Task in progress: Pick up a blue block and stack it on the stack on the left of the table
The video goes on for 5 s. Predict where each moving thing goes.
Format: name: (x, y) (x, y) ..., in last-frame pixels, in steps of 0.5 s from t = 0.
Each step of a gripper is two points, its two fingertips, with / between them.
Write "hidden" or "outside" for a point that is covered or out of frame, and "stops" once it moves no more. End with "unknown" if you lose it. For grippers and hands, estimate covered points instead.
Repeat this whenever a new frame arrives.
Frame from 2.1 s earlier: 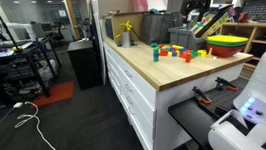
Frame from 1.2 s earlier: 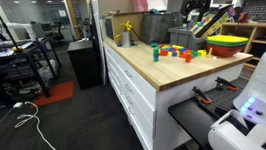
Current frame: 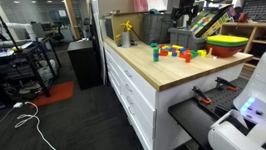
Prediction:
gripper: (188, 25)/(176, 27) (185, 30)/(172, 32) (182, 31)/(170, 33) (183, 33)/(170, 35) (185, 42)/(172, 43) (182, 45)/(170, 47) (181, 48)/(171, 50) (179, 51)/(170, 52) (176, 53)/(172, 53) (174, 51)/(171, 52) (173, 46)/(169, 46)

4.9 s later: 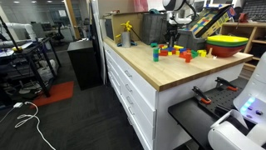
blue block: (170, 49) (168, 44) (165, 42) (163, 41) (161, 41) (159, 43) (157, 43) (157, 44) (156, 44) stops
gripper: (173, 47)/(169, 47) (172, 41)/(168, 41) (168, 39)/(164, 40) (166, 39)/(161, 39) (164, 39)/(160, 40) (161, 41)/(157, 41) (159, 42)/(155, 42) (159, 44)/(155, 45) stops

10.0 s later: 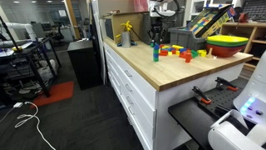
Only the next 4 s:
gripper: (159, 45)/(155, 46) (159, 45)/(155, 46) (160, 45)/(153, 46) (162, 43)/(150, 43) (161, 37)/(149, 37) (166, 34)/(155, 33) (171, 34)/(159, 34) (175, 39)/(163, 39) (177, 41)/(166, 42)

